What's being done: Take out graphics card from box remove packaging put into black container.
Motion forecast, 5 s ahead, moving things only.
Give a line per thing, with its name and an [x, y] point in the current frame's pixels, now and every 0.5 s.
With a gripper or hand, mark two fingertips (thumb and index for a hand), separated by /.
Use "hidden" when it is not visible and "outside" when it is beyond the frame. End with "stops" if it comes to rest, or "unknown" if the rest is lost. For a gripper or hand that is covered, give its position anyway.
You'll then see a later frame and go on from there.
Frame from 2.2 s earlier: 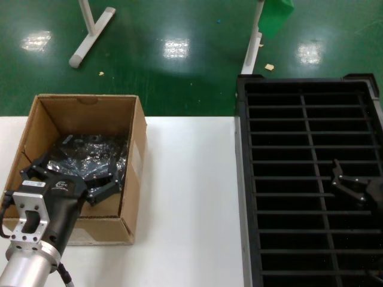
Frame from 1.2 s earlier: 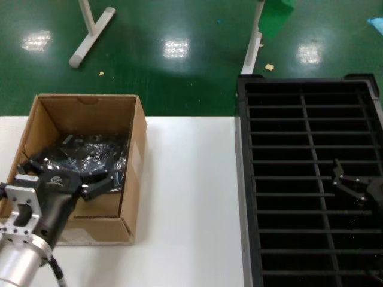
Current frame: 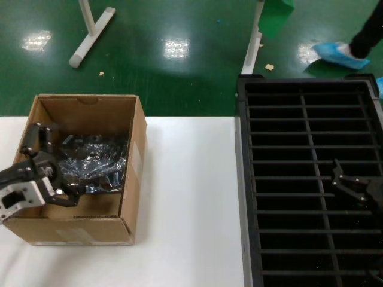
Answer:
silver antistatic bag: [87, 158] [87, 158] [87, 158] [87, 158] [87, 158] [87, 158] [87, 159] [85, 161] [86, 160] [87, 152] [88, 143]
black graphics card: [87, 158] [87, 158] [87, 158] [87, 158] [87, 158] [87, 158] [87, 159] [85, 161] [85, 160] [86, 154] [86, 148]
human hand on the left: outside outside outside outside [314, 61]/[320, 66] [217, 68]/[223, 75] [129, 19]/[135, 24] outside outside outside outside
human hand on the right: outside outside outside outside outside outside outside [241, 6]/[242, 17] [190, 1]/[186, 8] [141, 0]/[135, 2] [130, 0]/[124, 3]
robot's left gripper: [64, 126]/[88, 179] [80, 124]/[95, 177] [78, 129]/[89, 180] [84, 123]/[95, 173] [85, 123]/[96, 172] [83, 133]/[91, 175] [85, 145]/[89, 171] [92, 158]/[93, 168] [90, 159]/[91, 162] [86, 141]/[87, 145] [79, 129]/[79, 132]

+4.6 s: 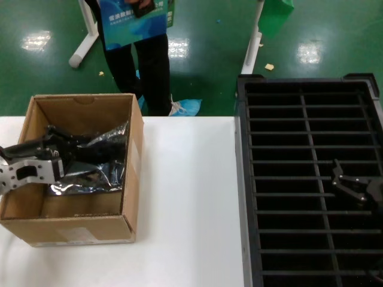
silver antistatic bag: [87, 151] [89, 141] [90, 135] [109, 135] [127, 135] [148, 140] [178, 164] [186, 198] [184, 205] [183, 213] [190, 215]
black graphics card: [86, 153] [86, 146] [86, 141] [103, 141] [121, 141] [141, 146] [171, 171] [178, 204] [177, 210] [176, 217] [183, 219]
human hand on the right: [132, 0]/[125, 1] [130, 0]/[123, 3] [153, 10]/[144, 22] outside outside outside outside outside outside outside outside
robot's left gripper: [86, 138]/[86, 142] [77, 127]/[78, 131] [77, 119]/[78, 122] [79, 103]/[80, 107] [104, 100]/[105, 105] [138, 120]/[139, 125] [167, 149]/[167, 154] [177, 177]/[177, 183] [177, 188]/[176, 194] [175, 192]/[175, 197] [179, 196]/[178, 202]
robot's right gripper: [339, 165]/outside [339, 165]/outside [339, 165]/outside [339, 165]/outside [339, 165]/outside [329, 170]/outside [310, 204]/[360, 179] [305, 219]/[331, 200] [296, 202]/[307, 194] [280, 198]/[283, 195] [273, 191]/[277, 189]

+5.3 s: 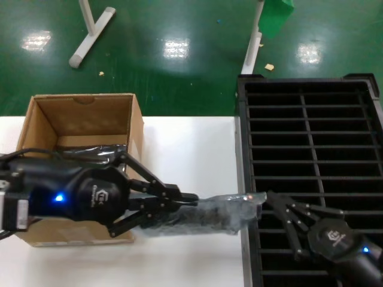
silver antistatic bag: [195, 215] [204, 215] [212, 216] [220, 217] [228, 221] [236, 221] [222, 230] [204, 230] [206, 233] [206, 234] [205, 237]
black graphics card: [188, 219] [196, 219] [204, 219] [212, 221] [220, 224] [226, 223] [212, 234] [196, 234] [199, 236] [199, 237] [197, 240]
robot's left gripper: [190, 195]/[190, 201] [204, 188]/[203, 193] [207, 191]/[206, 196] [216, 199]/[215, 204] [222, 203]/[221, 208] [229, 205]/[228, 210] [214, 210]/[213, 215] [192, 213]/[192, 218] [197, 214]/[196, 220] [195, 217]/[194, 222] [193, 219]/[192, 225]
robot's right gripper: [274, 199]/[277, 197] [280, 206]/[284, 203] [278, 208]/[281, 205] [275, 211]/[278, 208] [268, 239]/[271, 235] [265, 265]/[267, 261] [271, 263]/[274, 259] [279, 247]/[282, 243] [269, 247]/[271, 243] [275, 241]/[278, 237] [279, 235]/[281, 231]

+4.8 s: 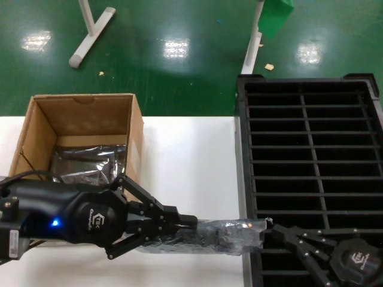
silver antistatic bag: [199, 236] [214, 237] [219, 239] [209, 249] [227, 238] [229, 233] [230, 228] [232, 223] [242, 237] [233, 231] [234, 233]
black graphics card: [192, 240] [205, 241] [211, 242] [200, 252] [218, 239] [219, 234] [220, 229] [221, 224] [229, 237] [223, 228] [223, 234]
robot's left gripper: [190, 219]/[189, 224] [204, 219]/[203, 224] [210, 222]/[209, 227] [200, 232]/[199, 237] [216, 219]/[216, 225] [221, 212]/[220, 218] [224, 205]/[224, 210] [223, 197]/[223, 202] [229, 211]/[229, 216] [220, 209]/[220, 214] [222, 208]/[222, 213]
robot's right gripper: [281, 232]/[283, 229] [276, 242]/[279, 238] [279, 243]/[282, 239] [279, 240]/[281, 236] [277, 247]/[280, 243] [281, 247]/[283, 243] [277, 251]/[279, 247] [278, 253]/[280, 249] [277, 250]/[279, 246] [275, 250]/[277, 246] [274, 248]/[277, 244]

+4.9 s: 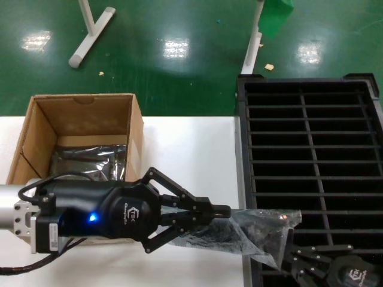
silver antistatic bag: [235, 233] [233, 234] [241, 238] [249, 242] [248, 243] [246, 239] [230, 238] [192, 219] [159, 207] [164, 199] [167, 193]
black graphics card: [223, 234] [223, 234] [229, 236] [236, 237] [235, 243] [239, 242] [233, 244] [237, 234] [262, 221] [313, 228] [353, 231]
robot's left gripper: [223, 208]/[223, 213] [222, 209]/[222, 214] [227, 209]/[227, 215] [235, 212]/[235, 218] [235, 213]/[235, 218] [235, 215]/[235, 220] [219, 217]/[219, 222] [183, 191]/[183, 196] [151, 180]/[151, 185] [150, 172]/[150, 177] [157, 167]/[158, 172]
robot's right gripper: [274, 249]/[276, 245] [273, 249]/[275, 245] [269, 250]/[275, 240] [263, 259]/[276, 236] [265, 256]/[273, 241] [268, 253]/[272, 245] [266, 256]/[270, 248] [274, 250]/[278, 242] [301, 236]/[306, 228] [350, 224]/[355, 215] outside

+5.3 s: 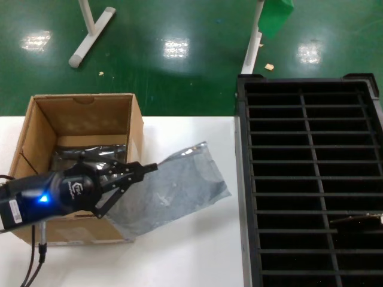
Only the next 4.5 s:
silver antistatic bag: [166, 191] [159, 191] [158, 190] [157, 190] [156, 191] [155, 194] [155, 196] [152, 199] [151, 201] [151, 203]
black graphics card: [366, 228] [378, 233] [380, 231] [379, 227] [378, 227] [377, 228] [375, 229] stops
robot's left gripper: [149, 165]/[150, 169] [142, 162]/[144, 167] [141, 162]/[142, 166] [138, 163]/[140, 167] [139, 165]/[140, 169] [140, 168]/[141, 172] [139, 170]/[140, 174] [138, 173]/[139, 177] [137, 173]/[139, 177] [136, 177]/[137, 181]

